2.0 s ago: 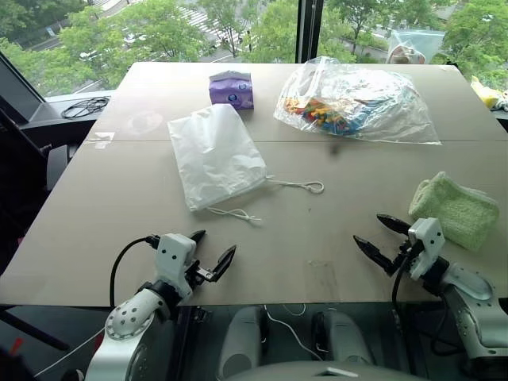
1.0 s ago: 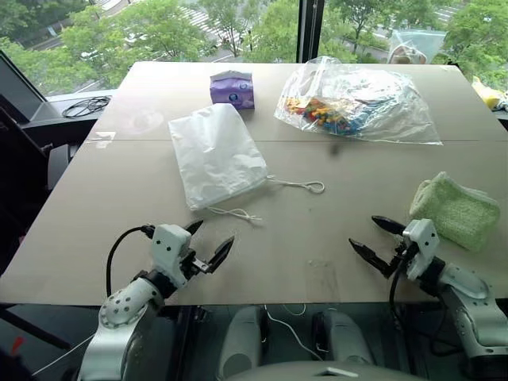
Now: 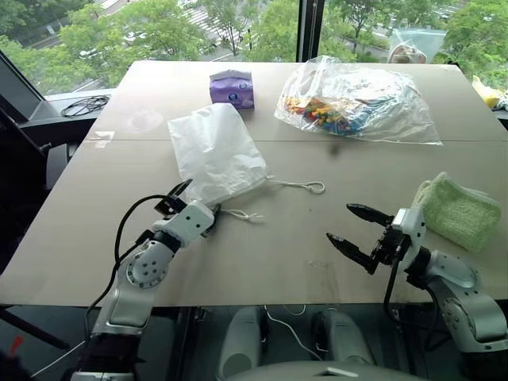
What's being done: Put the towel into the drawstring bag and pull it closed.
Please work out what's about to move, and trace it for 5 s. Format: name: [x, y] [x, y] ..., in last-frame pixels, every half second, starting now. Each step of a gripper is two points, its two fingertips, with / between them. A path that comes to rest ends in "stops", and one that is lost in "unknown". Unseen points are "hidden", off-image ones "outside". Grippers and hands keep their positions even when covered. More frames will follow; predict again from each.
white drawstring bag: [216, 156] [217, 152] [216, 146] [233, 139] [234, 142] [232, 145] [228, 145] [248, 143] [255, 135] [254, 124] [252, 113]
light green towel: [456, 211] [456, 211] [456, 211] [454, 210] [453, 202] [450, 203] [436, 206] [376, 190] [334, 180] [309, 174] [283, 167]
left gripper: [192, 179]/[220, 204] [194, 171]/[215, 191] [203, 168]/[206, 174] [212, 143]/[216, 148] [214, 145]/[218, 150] [208, 155]/[212, 159] [210, 154]/[214, 158] [237, 149]/[240, 151] [252, 142]/[256, 145] [263, 138]/[266, 141] [274, 134]/[277, 138]
right gripper: [326, 233]/[346, 205] [326, 230]/[347, 201] [331, 220]/[355, 194] [406, 213]/[442, 195] [429, 214]/[463, 192] [429, 205]/[442, 197] [421, 206]/[427, 201] [369, 192]/[373, 188] [333, 188]/[336, 184] [306, 186]/[310, 182] [280, 183]/[284, 179]

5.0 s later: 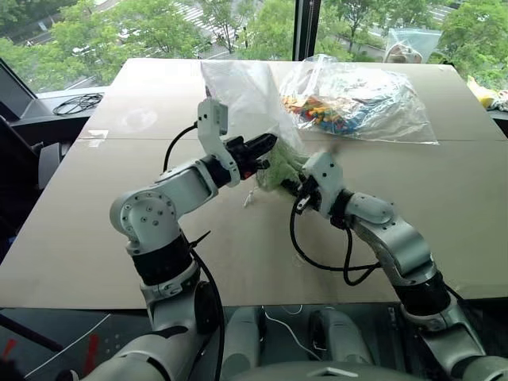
white drawstring bag: [252, 113] [257, 109] [259, 117] [266, 129] [283, 154] [279, 159] [279, 159] [281, 159] [280, 160] [275, 162] [271, 164]
light green towel: [283, 167] [288, 164] [288, 160] [288, 155] [288, 167] [283, 167] [281, 165] [281, 165] [280, 165] [273, 167] [266, 169]
left gripper: [274, 134]/[277, 138] [284, 151]/[286, 155] [295, 169]/[296, 173] [304, 185]/[305, 189] [289, 164]/[291, 167] [268, 144]/[269, 148] [265, 141]/[267, 143] [266, 139]/[267, 143] [267, 144]/[269, 147] [251, 175]/[254, 179] [235, 206]/[238, 210]
right gripper: [280, 183]/[284, 179] [283, 169]/[286, 165] [283, 163]/[287, 159] [285, 160]/[291, 153] [292, 156]/[300, 149] [285, 183]/[290, 181] [318, 203]/[336, 188] [317, 192]/[321, 189] [314, 192]/[317, 189] [310, 185]/[313, 182] [306, 177]/[310, 175]

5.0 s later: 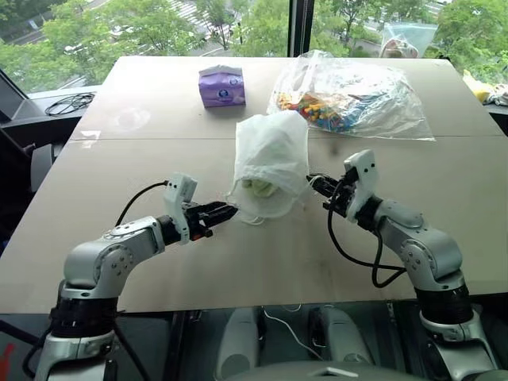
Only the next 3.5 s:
white drawstring bag: [271, 164] [274, 164] [272, 164] [269, 141] [271, 131] [271, 134] [262, 137] [271, 137]
light green towel: [266, 169] [268, 168] [267, 168] [268, 146] [271, 137] [271, 141] [264, 146] [274, 146]
left gripper: [235, 206]/[238, 210] [231, 198]/[253, 211] [237, 206]/[241, 210] [192, 150]/[195, 154] [161, 143]/[165, 146] [175, 142]/[179, 144] [191, 201]/[207, 210] [194, 216]/[211, 226]
right gripper: [306, 177]/[310, 175] [309, 179]/[312, 175] [309, 179]/[312, 175] [348, 136]/[351, 132] [390, 136]/[394, 133] [398, 138]/[402, 135] [352, 208]/[364, 196] [362, 185]/[375, 174]

